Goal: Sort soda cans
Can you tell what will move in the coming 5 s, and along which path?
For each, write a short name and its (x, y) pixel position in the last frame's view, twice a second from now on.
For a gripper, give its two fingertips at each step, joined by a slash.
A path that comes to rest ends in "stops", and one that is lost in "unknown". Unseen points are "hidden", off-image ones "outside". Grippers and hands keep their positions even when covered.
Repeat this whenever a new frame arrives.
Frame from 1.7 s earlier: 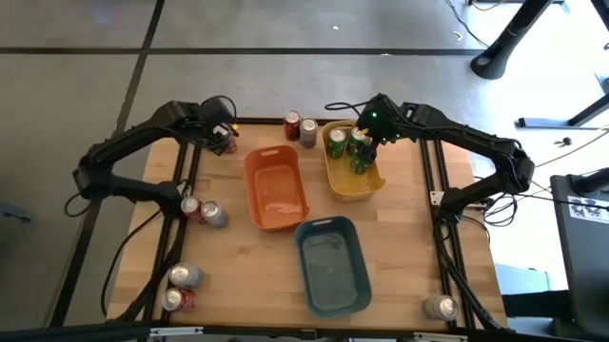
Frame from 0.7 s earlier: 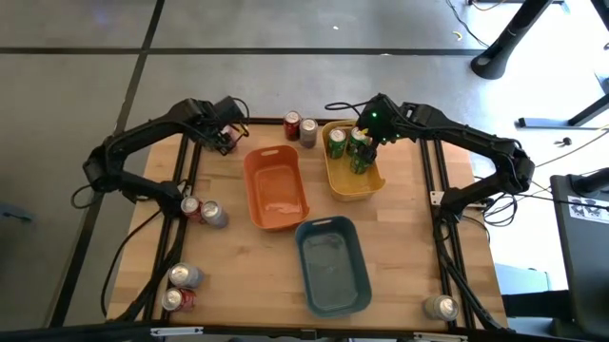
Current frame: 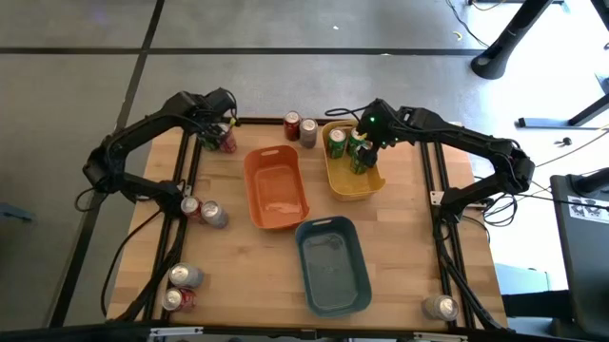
robot's left gripper: (192, 117)/(208, 129) (190, 115)/(210, 130) (191, 118)/(210, 133) (197, 126)/(214, 142) (197, 130)/(213, 146) (204, 126)/(220, 141) (201, 134)/(216, 150) (206, 128)/(220, 145) (202, 117)/(216, 134) (204, 119)/(215, 138) (204, 120)/(212, 140)

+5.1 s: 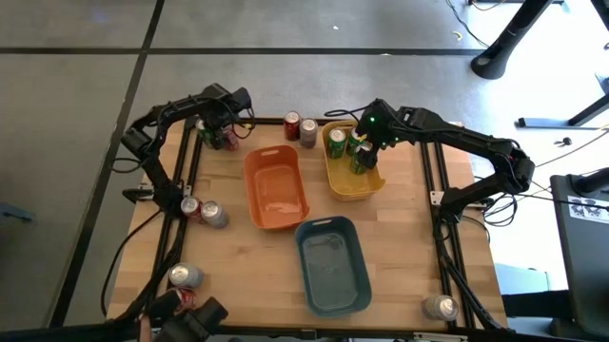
green soda can: (207, 137) (207, 137) (210, 139) (210, 140) (211, 143) (211, 146) hidden hidden hidden hidden (309, 137)
robot's left gripper: (203, 120)/(211, 140) (204, 126)/(213, 145) (201, 122)/(213, 141) (204, 125)/(216, 143) (204, 133)/(214, 151) (202, 136)/(212, 151) (202, 137)/(211, 152) (206, 129)/(215, 145) (215, 120)/(225, 136) (248, 115)/(258, 132) (293, 126)/(300, 144)
robot's right gripper: (357, 154)/(366, 136) (357, 154)/(366, 135) (357, 154)/(366, 135) (357, 154)/(366, 135) (357, 154)/(366, 135) (357, 154)/(366, 135) (359, 154)/(369, 136) (370, 152)/(380, 134) (371, 153)/(381, 135) (369, 155)/(379, 139) (360, 162)/(360, 162)

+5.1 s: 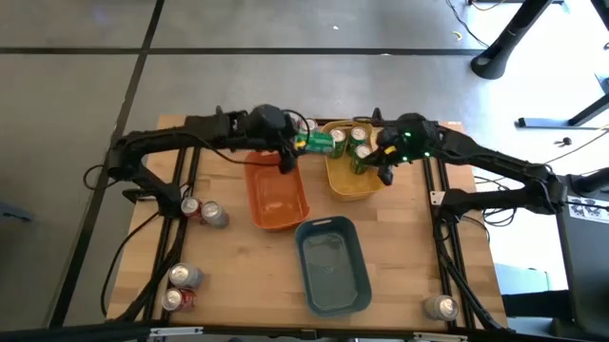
green soda can: (316, 143) (339, 156) (346, 156) (344, 151) (344, 150) (343, 151) (343, 152) (340, 155) stops
robot's left gripper: (298, 131)/(305, 149) (326, 149)/(332, 167) (334, 134)/(342, 150) (339, 130)/(347, 146) (337, 133)/(347, 147) (338, 138)/(348, 150) (338, 140)/(348, 153) (337, 144)/(346, 157) (338, 144)/(345, 158) stops
robot's right gripper: (362, 163)/(363, 162) (360, 153)/(360, 153) (359, 158)/(359, 158) (365, 160)/(365, 160) (380, 159)/(380, 158) stops

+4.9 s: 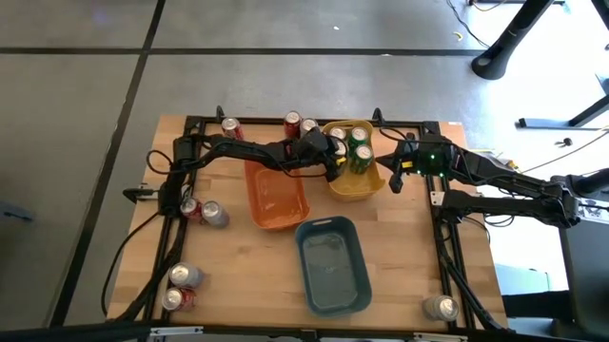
robot's left gripper: (336, 146)/(344, 162) (336, 146)/(344, 162) (335, 146)/(343, 162) (337, 148)/(345, 164) (336, 145)/(345, 164) (329, 133)/(338, 155) (302, 128)/(312, 151) (271, 131)/(282, 153) (259, 136)/(271, 155) (244, 164)/(257, 184) (224, 186)/(237, 207)

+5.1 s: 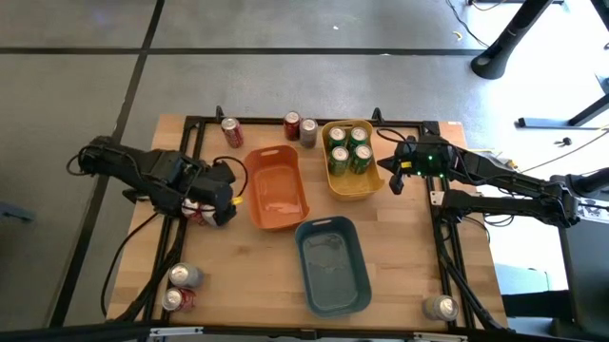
silver soda can: (215, 215) (215, 215) (215, 215) (215, 215) (215, 215) (215, 215) (222, 204) (233, 188) (250, 175) (263, 172) (267, 170)
robot's left gripper: (222, 184)/(236, 205) (214, 188)/(229, 208) (212, 197)/(225, 217) (206, 195)/(219, 216) (206, 200)/(217, 220) (208, 204)/(216, 219) (209, 198)/(219, 212) (217, 176)/(228, 190) (249, 150)/(258, 165) (260, 159)/(268, 174) (259, 160)/(266, 175)

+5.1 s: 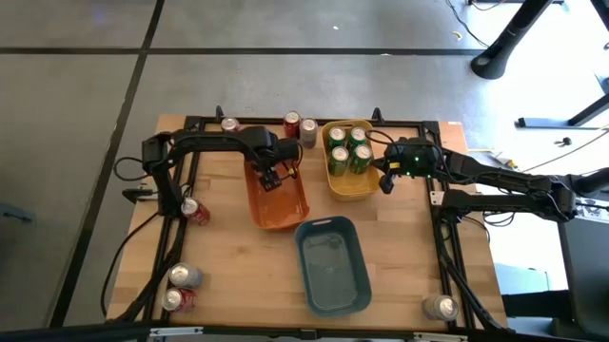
robot's left gripper: (259, 160)/(267, 175) (259, 159)/(267, 176) (261, 155)/(270, 176) (249, 150)/(260, 172) (228, 151)/(241, 170) (232, 149)/(243, 169) stops
robot's right gripper: (370, 163)/(371, 163) (370, 162)/(370, 162) (370, 163)/(370, 162) (364, 154)/(364, 154) (337, 144)/(337, 143) (314, 128)/(318, 119) (306, 120)/(319, 103) (303, 128)/(316, 113) (302, 131)/(315, 117) (303, 134)/(314, 121) (306, 128)/(314, 117)

